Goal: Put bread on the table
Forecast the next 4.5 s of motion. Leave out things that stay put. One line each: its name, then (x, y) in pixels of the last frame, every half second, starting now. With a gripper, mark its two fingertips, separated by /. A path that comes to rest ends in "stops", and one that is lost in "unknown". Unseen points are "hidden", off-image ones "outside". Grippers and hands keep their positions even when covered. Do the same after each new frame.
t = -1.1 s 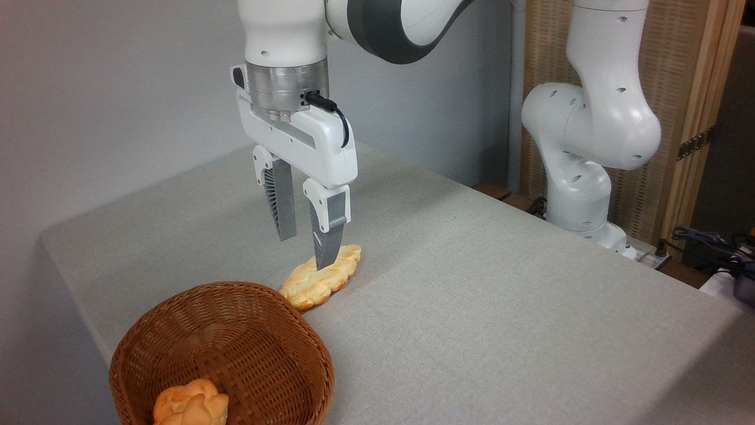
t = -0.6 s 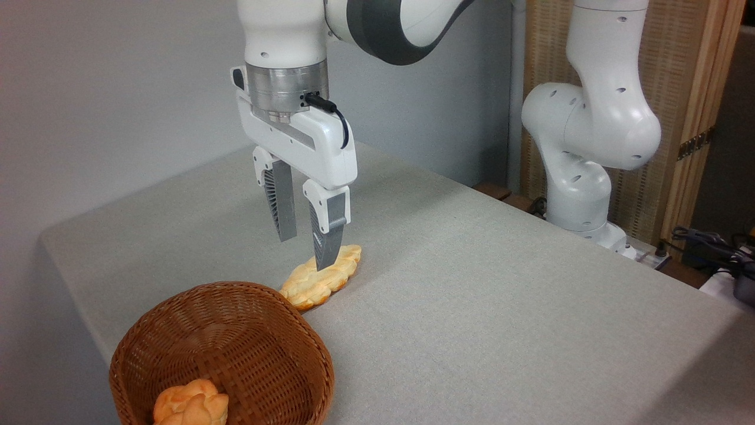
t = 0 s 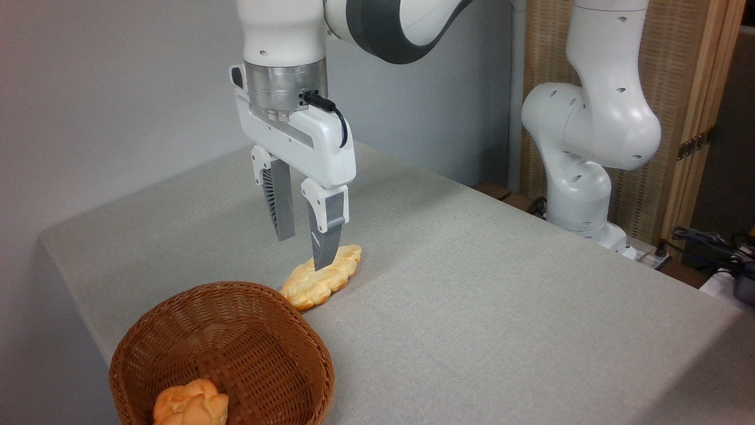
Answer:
round orange bread roll: (191, 410) (191, 410) (191, 410) (191, 410) (189, 410) (184, 406) (226, 335) (303, 282) (362, 297) (365, 299)
robot gripper: (285, 238)/(321, 268) (229, 276)/(267, 312) (190, 340)/(230, 381) (177, 382)/(219, 419) (176, 390)/(215, 424) (176, 388)/(205, 422) (217, 317)/(247, 346) (294, 266)/(323, 290) (327, 266)/(366, 293) (302, 241)/(343, 272)

